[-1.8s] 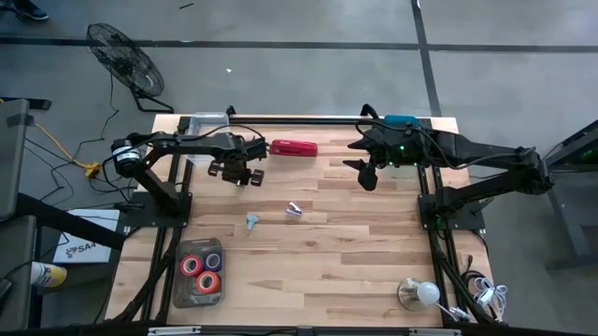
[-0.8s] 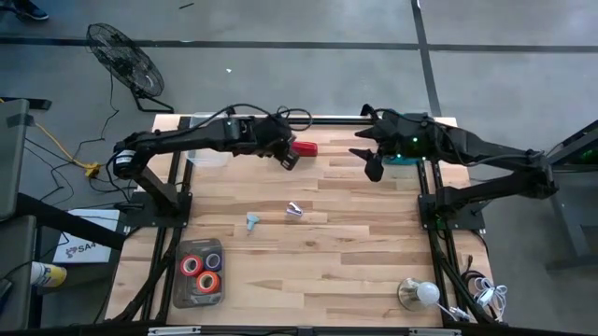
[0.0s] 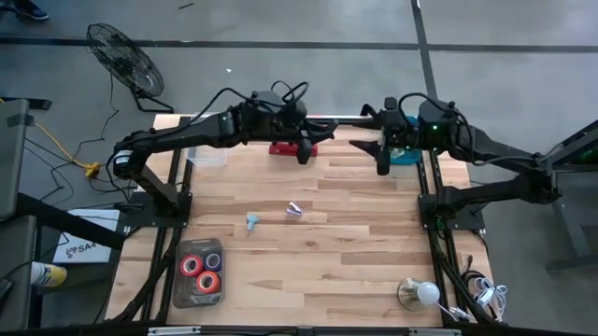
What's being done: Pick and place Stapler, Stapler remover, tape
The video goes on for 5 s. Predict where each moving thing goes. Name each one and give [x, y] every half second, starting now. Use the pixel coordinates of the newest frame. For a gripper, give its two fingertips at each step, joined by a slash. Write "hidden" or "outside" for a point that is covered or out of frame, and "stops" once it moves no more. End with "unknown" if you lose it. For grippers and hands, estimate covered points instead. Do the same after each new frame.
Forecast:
dark staple remover: [331, 128] [336, 133] [337, 136] [337, 137] [337, 136] [337, 135] [351, 140] hidden hidden hidden hidden
robot's left gripper: [328, 130]/[330, 134] [333, 134]/[334, 139] [334, 137]/[335, 143] [334, 137]/[335, 143] [333, 134]/[335, 147] [327, 128]/[331, 141] [308, 115]/[314, 127] [281, 95]/[289, 107] [268, 82]/[276, 94] [263, 84]/[270, 95] [263, 88]/[270, 99]
robot's right gripper: [349, 142]/[352, 126] [341, 141]/[342, 125] [337, 141]/[337, 127] [337, 137]/[337, 132] [337, 136]/[337, 130] [339, 132]/[340, 127] [351, 135]/[353, 131] [376, 121]/[379, 119] [392, 129]/[396, 129] [399, 138]/[403, 138] [403, 133]/[408, 134]

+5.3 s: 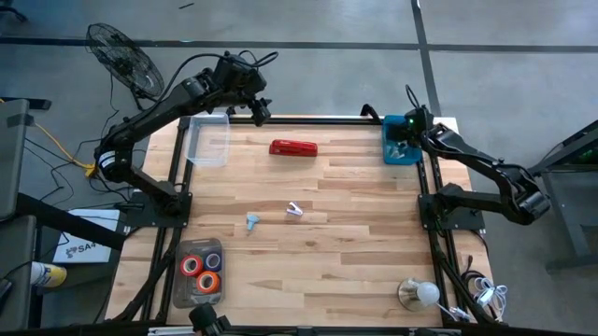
robot's left gripper: [264, 89]/[271, 100] [261, 96]/[268, 107] [242, 126]/[250, 134] [235, 145]/[245, 151] [230, 173]/[242, 179] [225, 201]/[240, 206] [237, 213]/[255, 217] [243, 218]/[260, 222] [244, 224]/[260, 228] [248, 226]/[253, 228] [253, 226]/[255, 227]
robot's right gripper: [400, 132]/[411, 135] [394, 129]/[406, 132] [388, 119]/[398, 117] [382, 115]/[388, 109] [384, 113]/[390, 104] [384, 117]/[389, 107] [383, 122]/[387, 112] stops

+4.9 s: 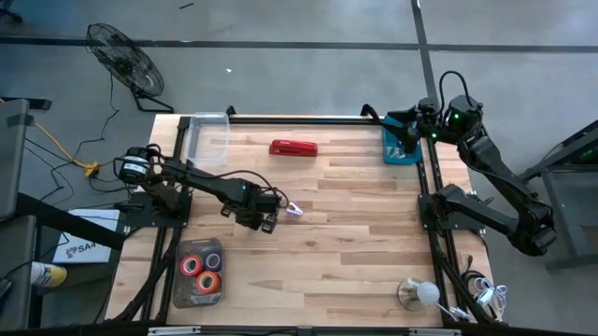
robot's left gripper: [252, 226]/[254, 227] [268, 217]/[270, 218] [302, 179]/[303, 181] [322, 149]/[324, 151] [336, 144]/[338, 147] [338, 147]/[340, 149] stops
robot's right gripper: [382, 123]/[387, 114] [382, 126]/[386, 116] [382, 135]/[382, 123] [371, 135]/[370, 120] [352, 148]/[348, 132] [341, 155]/[335, 139] [340, 153]/[334, 137] [336, 151]/[330, 137] [335, 152]/[330, 140] [336, 155]/[329, 141] [334, 151]/[330, 142]

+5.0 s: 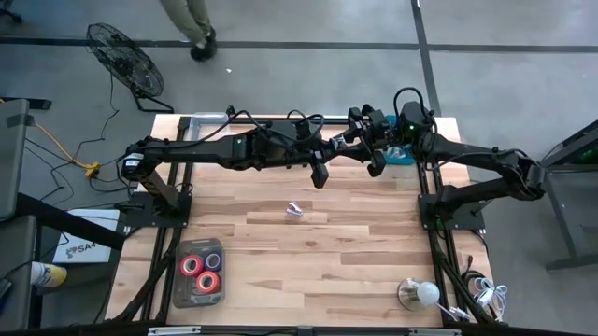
light blue staple remover: [338, 143] [339, 144] [339, 144] [339, 142] [340, 137] [340, 128] hidden hidden hidden hidden hidden
robot's left gripper: [342, 147]/[343, 149] [341, 147]/[343, 152] [342, 149]/[343, 152] [341, 147]/[343, 151] [337, 142]/[343, 155] [325, 135]/[335, 152] [294, 106]/[309, 122] [278, 81]/[292, 96] [275, 69]/[289, 84] [271, 71]/[283, 86] [271, 70]/[283, 86]
robot's right gripper: [334, 151]/[330, 142] [333, 149]/[331, 144] [332, 148]/[332, 146] [332, 148]/[331, 145] [334, 141]/[333, 139] [336, 131]/[335, 129] [336, 125]/[336, 123] [363, 119]/[365, 119] [389, 117]/[391, 117] [400, 131]/[403, 132] [396, 139]/[400, 140]

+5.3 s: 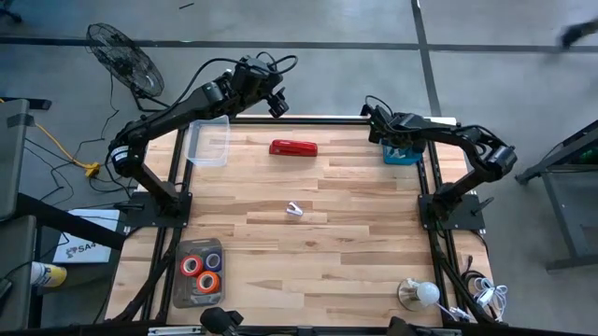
robot's left gripper: [271, 70]/[283, 86] [270, 77]/[280, 94] [283, 117]/[286, 134] [283, 159]/[282, 175] [289, 194]/[284, 210] [293, 198]/[287, 213] [294, 192]/[286, 212] [296, 197]/[286, 216] [297, 200]/[286, 219] [294, 203]/[288, 214] [288, 202]/[286, 206]
robot's right gripper: [393, 140]/[401, 141] [391, 135]/[401, 136] [379, 126]/[389, 124] [372, 131]/[380, 126] [368, 138]/[376, 132] [365, 141]/[373, 135] stops

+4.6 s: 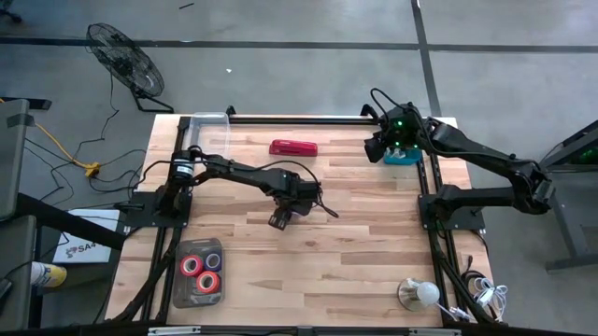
purple staple remover: [294, 210] hidden hidden hidden [370, 117] [372, 118] [372, 122] stops
robot's left gripper: [292, 203]/[288, 212] [290, 199]/[288, 204] [313, 169]/[313, 174] [352, 122]/[353, 128] [369, 116]/[371, 122] [370, 117]/[372, 123] [373, 125]/[373, 131] [373, 125]/[373, 132] [373, 125]/[374, 133] [373, 123]/[374, 134] [371, 118]/[373, 131]
robot's right gripper: [364, 141]/[372, 135] [363, 143]/[370, 137] [371, 147]/[375, 137] [382, 138]/[384, 124] [378, 129]/[379, 114] [372, 126]/[373, 112] [367, 129]/[367, 114] [369, 127]/[369, 121] stops

